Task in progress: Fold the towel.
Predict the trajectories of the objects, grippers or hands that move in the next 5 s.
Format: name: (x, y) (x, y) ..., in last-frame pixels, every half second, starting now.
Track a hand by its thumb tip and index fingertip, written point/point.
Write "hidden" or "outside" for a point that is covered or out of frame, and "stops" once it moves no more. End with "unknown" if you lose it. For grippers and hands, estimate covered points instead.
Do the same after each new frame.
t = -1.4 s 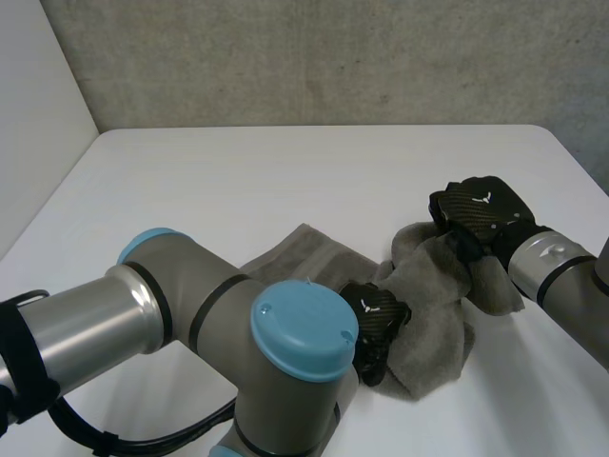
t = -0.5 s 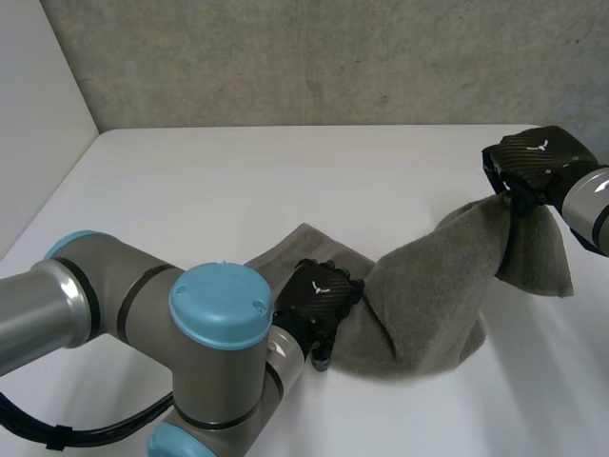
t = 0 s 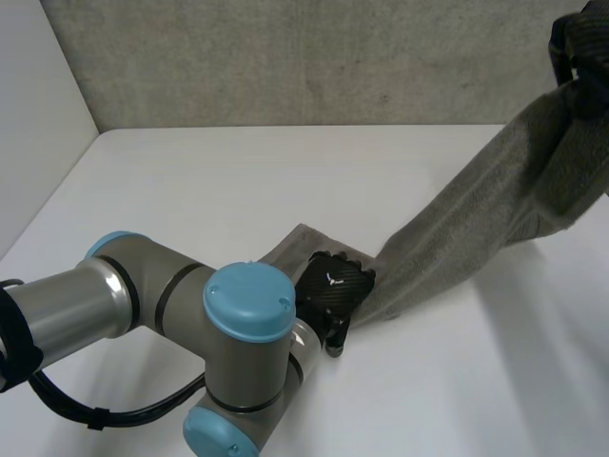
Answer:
gray towel: (455, 228) (414, 244) (374, 260) (333, 276) (323, 290) (321, 292) (321, 292) (317, 283) (311, 268) (302, 258) (277, 247)
left robot hand: (334, 351)/(370, 280) (298, 344)/(331, 281) (261, 337)/(293, 282) (225, 329)/(254, 284) (188, 295)/(226, 218) (167, 285)/(198, 215) (166, 281)/(188, 230) (160, 269)/(181, 224) (145, 251)/(168, 204) (131, 249)/(157, 193) (110, 232)/(135, 167)
right robot hand: (586, 114)/(563, 80) (549, 168)/(522, 133) (513, 222)/(480, 185) (476, 276)/(439, 238) (470, 264)/(436, 216) (444, 262)/(417, 211) (427, 266)/(403, 218) (418, 263)/(391, 212) (408, 257)/(378, 195) (376, 260)/(341, 189) (340, 236)/(312, 180)

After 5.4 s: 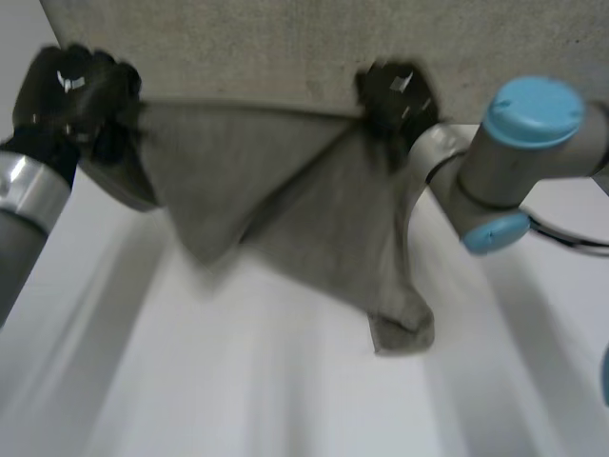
gray towel: (284, 195) (300, 215) (308, 227) (307, 228) (306, 228) (307, 223) (311, 180) (315, 137) (319, 115) (320, 177) (322, 221)
left robot hand: (114, 152)/(133, 103) (141, 226)/(159, 185) (153, 268)/(173, 229) (144, 262)/(164, 218) (148, 272)/(171, 225) (166, 284)/(196, 232) (151, 200)/(174, 152) (135, 115)/(152, 72) (124, 71)/(138, 30) (128, 190)/(154, 143) (139, 257)/(171, 204)
right robot hand: (392, 164)/(364, 107) (391, 243)/(360, 202) (396, 285)/(367, 253) (426, 276)/(402, 244) (458, 266)/(436, 234) (465, 234)/(445, 201) (490, 158)/(474, 129) (515, 82)/(502, 57) (533, 45)/(520, 22) (522, 167)/(495, 129) (509, 239)/(474, 191)

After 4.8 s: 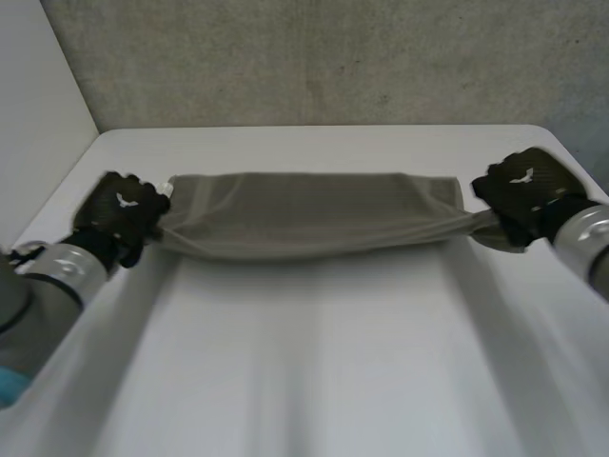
gray towel: (321, 214) (324, 231) (327, 247) (328, 257) (328, 257) (361, 262) (373, 266) (348, 266) (349, 268) (353, 268) (363, 270)
left robot hand: (131, 261)/(164, 211) (150, 252)/(181, 194) (168, 243)/(198, 177) (180, 251)/(211, 175) (182, 283)/(217, 197) (174, 279)/(207, 189) (169, 267)/(200, 175) (214, 268)/(251, 183) (292, 279)/(337, 200) (299, 279)/(333, 192) (246, 252)/(266, 159)
right robot hand: (516, 240)/(480, 194) (500, 237)/(465, 186) (484, 235)/(450, 178) (478, 248)/(448, 192) (488, 283)/(466, 240) (502, 231)/(483, 200) (427, 231)/(399, 195) (356, 305)/(315, 247) (436, 316)/(400, 241) (416, 321)/(381, 256) (369, 302)/(335, 249)

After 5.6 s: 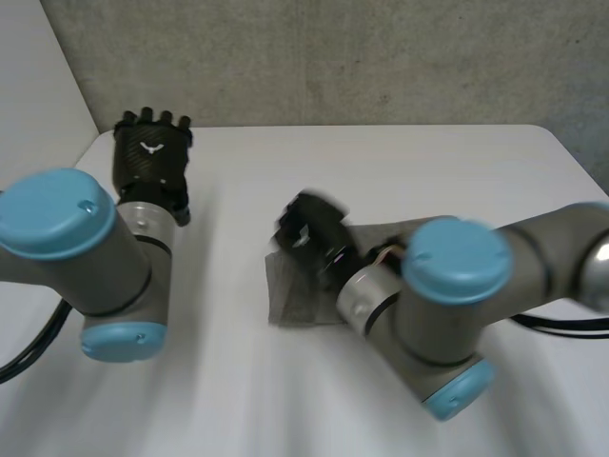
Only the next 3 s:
gray towel: (374, 272) (374, 272) (374, 272) (358, 269) (333, 270) (330, 278) (332, 278)
left robot hand: (184, 220)/(186, 120) (215, 240)/(221, 143) (234, 261)/(247, 165) (225, 245)/(235, 145) (209, 217)/(215, 111) (243, 251)/(252, 152) (289, 307)/(304, 220)
right robot hand: (312, 280)/(279, 240) (382, 293)/(348, 245) (479, 307)/(455, 257) (423, 306)/(396, 264) (330, 289)/(283, 232) (357, 280)/(307, 202) (384, 286)/(358, 207)

